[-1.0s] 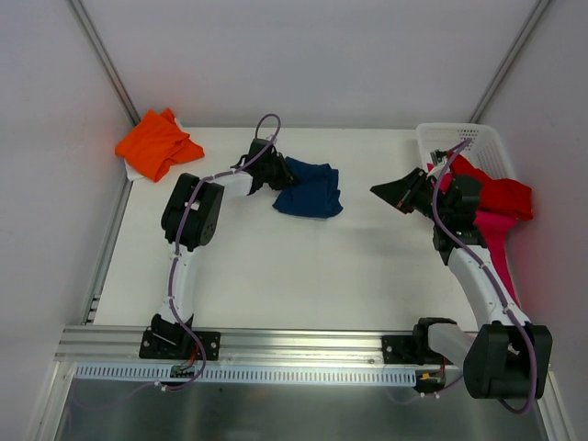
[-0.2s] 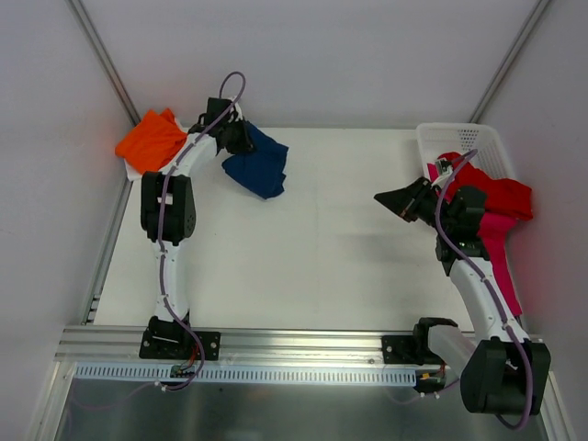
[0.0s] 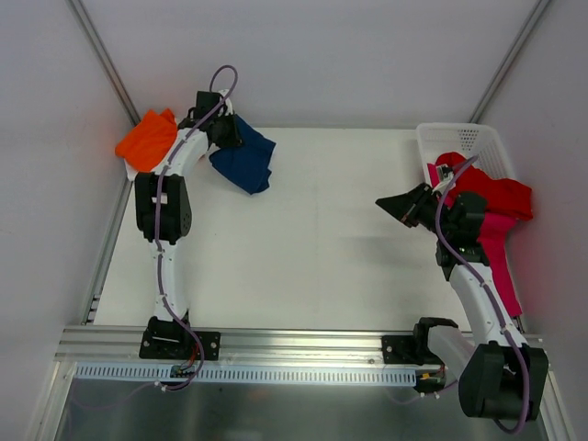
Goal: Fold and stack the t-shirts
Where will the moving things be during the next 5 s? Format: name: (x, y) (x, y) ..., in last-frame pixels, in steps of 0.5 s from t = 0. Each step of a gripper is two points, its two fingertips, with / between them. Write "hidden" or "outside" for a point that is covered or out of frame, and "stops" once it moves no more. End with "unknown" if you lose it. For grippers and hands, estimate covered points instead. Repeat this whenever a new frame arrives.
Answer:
folded navy blue t-shirt: (243, 156) (194, 139) (168, 128) (163, 152) (157, 152) stops
robot's left gripper: (241, 143)/(242, 143) (191, 126)/(193, 125) (161, 113)/(163, 113) (132, 146)/(159, 138) (116, 154)/(142, 140) (127, 142)/(150, 126) (158, 128)/(183, 116) (125, 127)/(153, 115) (126, 113)/(156, 102) (145, 140)/(172, 130) (123, 146)/(149, 133)
robot's right gripper: (377, 200)/(378, 200) (378, 205)/(379, 206) (377, 208)/(378, 209) (375, 210)/(376, 211) (375, 209)/(376, 210) (373, 210)/(374, 211) (373, 210)/(374, 211) (372, 211)/(373, 212) stops

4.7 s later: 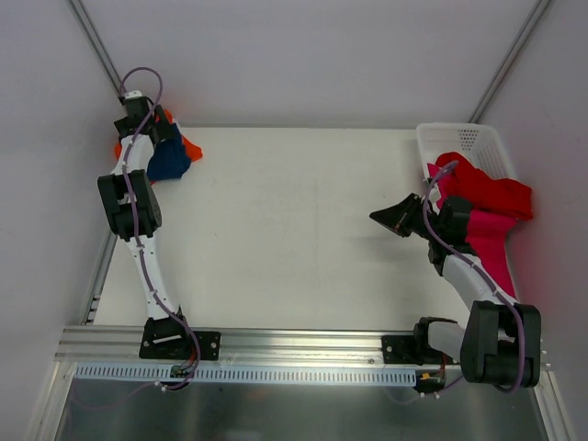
robot's left gripper: (139, 144)/(165, 134) (125, 145)/(150, 132) (129, 125)/(151, 108) (126, 113)/(146, 96) (144, 131)/(163, 115) (162, 127)/(181, 113) (176, 123)/(195, 110) (202, 78)/(221, 67) (146, 47)/(185, 38) (150, 185)/(188, 179) (146, 207)/(185, 199)
robot's right gripper: (370, 214)/(371, 214) (368, 215)/(369, 216) (365, 216)/(366, 217) (365, 216)/(366, 217) (365, 217)/(365, 218) (364, 219)/(364, 220) (362, 222)/(363, 223) (350, 224)/(351, 225) (362, 201)/(381, 202) (388, 248)/(418, 251) (396, 264)/(428, 267)

